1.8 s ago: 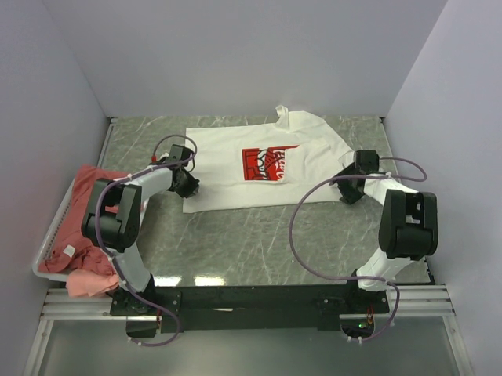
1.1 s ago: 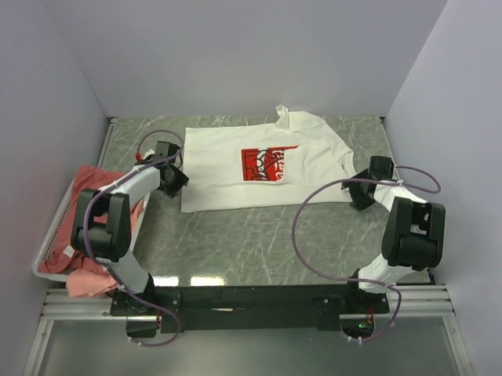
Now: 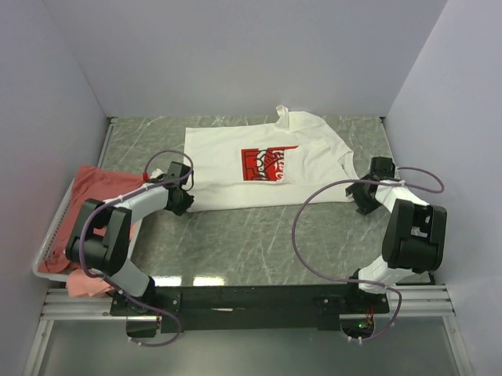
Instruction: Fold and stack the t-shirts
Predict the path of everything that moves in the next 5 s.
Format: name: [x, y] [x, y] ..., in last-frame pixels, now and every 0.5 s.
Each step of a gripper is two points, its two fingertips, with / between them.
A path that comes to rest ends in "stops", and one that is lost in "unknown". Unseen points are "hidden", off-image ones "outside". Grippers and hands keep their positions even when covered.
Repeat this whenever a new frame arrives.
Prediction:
white t-shirt with red print: [267, 164] [267, 163] [267, 166] [267, 185] [267, 191] stops
robot's left gripper: [185, 210]/[188, 206] [187, 206]/[187, 206] [183, 202]/[183, 202] [173, 223]/[173, 223] [163, 223]/[173, 211] [181, 158]/[190, 152] [181, 142]/[188, 138] [180, 152]/[186, 150] [183, 150]/[183, 150] [185, 149]/[185, 149] [187, 148]/[187, 148]
robot's right gripper: [349, 196]/[358, 209] [354, 191]/[358, 197] [362, 191]/[362, 191] [361, 223]/[361, 223] [360, 211]/[371, 230] [336, 146]/[350, 159] [327, 135]/[341, 144] [322, 133]/[335, 142] [318, 133]/[331, 140] [318, 131]/[329, 140] [323, 143]/[326, 145]

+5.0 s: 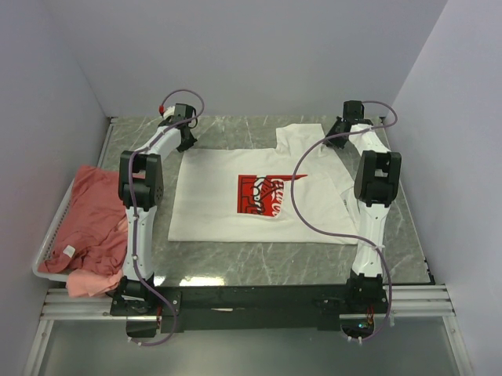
white t-shirt with red print: [267, 192] [267, 190] [267, 188] [267, 195] [267, 200] [267, 203] stops
robot's left gripper: [187, 148]/[187, 148] [185, 143]/[185, 143] [181, 140]/[181, 140] [175, 149]/[175, 149] [175, 163]/[175, 163] [175, 168]/[175, 168] [175, 173]/[175, 173] [171, 183]/[179, 176] [187, 180]/[195, 174] [205, 186]/[212, 181] [208, 187]/[215, 182]
robot's right gripper: [324, 144]/[326, 145] [327, 141]/[327, 141] [335, 136]/[335, 136] [339, 156]/[339, 156] [340, 178]/[340, 178] [341, 181]/[341, 181] [342, 189]/[342, 189] [335, 193]/[345, 200] [324, 169]/[333, 174] [304, 159]/[313, 162] [305, 169]/[311, 171]

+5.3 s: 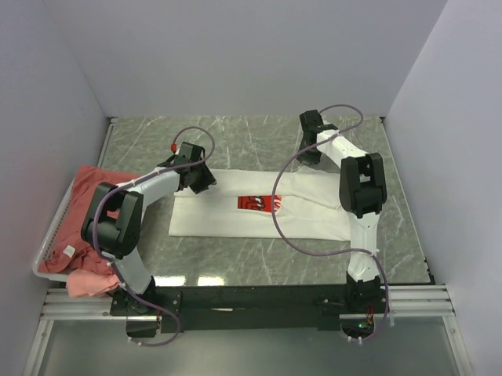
robot's left gripper: [209, 187]/[215, 183] [209, 187]/[216, 183] [209, 189]/[216, 184] [210, 187]/[217, 183] [212, 183]/[218, 178] [213, 183]/[219, 179] [212, 188]/[218, 184] [211, 190]/[217, 186] [221, 186]/[225, 183] [230, 190]/[233, 188] [228, 198]/[231, 197]
robot's right gripper: [302, 163]/[309, 165] [301, 166]/[306, 167] [304, 164]/[304, 164] [309, 162]/[309, 162] [301, 191]/[301, 191] [302, 209]/[302, 209] [308, 210]/[308, 210] [313, 216]/[313, 216] [318, 220]/[318, 220] [314, 223]/[314, 223] [310, 223]/[310, 223]

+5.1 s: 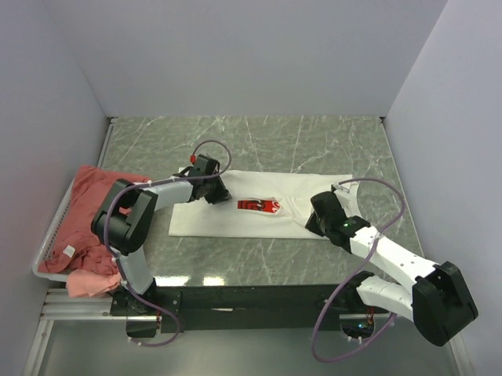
robot's left gripper: [228, 199]/[231, 197] [236, 194]/[245, 190] [282, 210]/[294, 212] [296, 216]/[309, 222] [301, 220]/[312, 226] [303, 222]/[303, 222] [295, 215]/[295, 215] [294, 207]/[294, 207] [291, 204]/[291, 204] [288, 202]/[289, 202] [293, 198]/[294, 198]
robot's right gripper: [309, 223]/[309, 223] [310, 196]/[321, 202] [332, 169]/[341, 175] [338, 167]/[346, 173] [335, 168]/[342, 174] [332, 180]/[339, 185] [329, 188]/[337, 193] [331, 188]/[338, 194] [330, 199]/[335, 202] [334, 206]/[334, 206] [332, 208]/[338, 213]

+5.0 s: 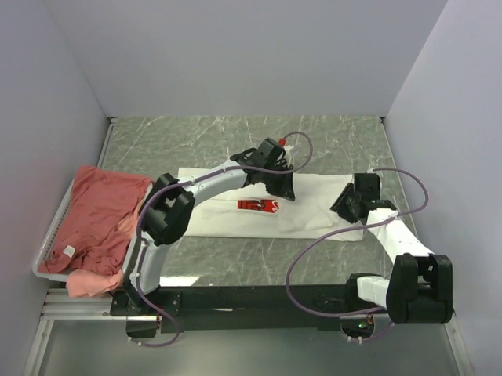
robot's left gripper: [293, 199]/[294, 200] [276, 215]/[281, 216] [271, 222]/[280, 223] [275, 227]/[283, 228] [279, 228]/[281, 228] [281, 225]/[281, 225] [276, 231]/[276, 231] [281, 223]/[282, 223] [271, 214]/[277, 213] [277, 206]/[282, 205] [290, 212]/[291, 212]
robot's right gripper: [332, 208]/[339, 213] [331, 208]/[338, 213] [316, 204]/[327, 208] [310, 205]/[320, 209] [316, 208]/[316, 208] [322, 214]/[322, 214] [326, 218]/[326, 218] [328, 218]/[328, 218] [328, 201]/[328, 201] [331, 197]/[331, 197] [329, 186]/[337, 194]

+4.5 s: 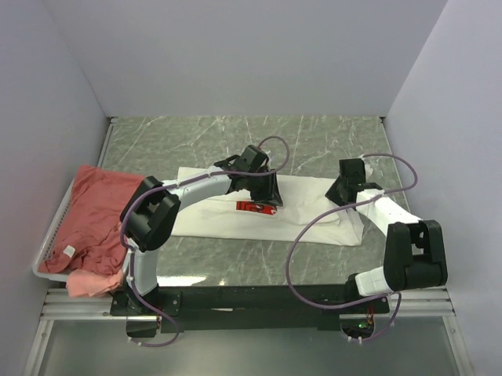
white t-shirt with red print: [265, 207] [265, 207] [265, 207] [265, 207] [265, 207] [266, 206] [268, 205] [274, 215] [276, 210] stops
robot's left gripper: [277, 206]/[282, 205] [290, 211]/[292, 211] [283, 216]/[283, 216] [281, 215]/[283, 215] [256, 186]/[258, 186] [229, 217]/[229, 216] [242, 219]/[243, 219] [278, 236]/[279, 236] [301, 225]/[305, 223] [278, 179]/[291, 176] [263, 168]/[279, 172]
robot's right gripper: [330, 197]/[330, 197] [329, 186]/[338, 194] [322, 210]/[330, 218] [326, 214]/[332, 224] [339, 208]/[345, 219] [319, 210]/[327, 220] [317, 195]/[325, 203] [312, 166]/[320, 171] [305, 152]/[315, 157] [316, 137]/[327, 143] [324, 160]/[335, 167]

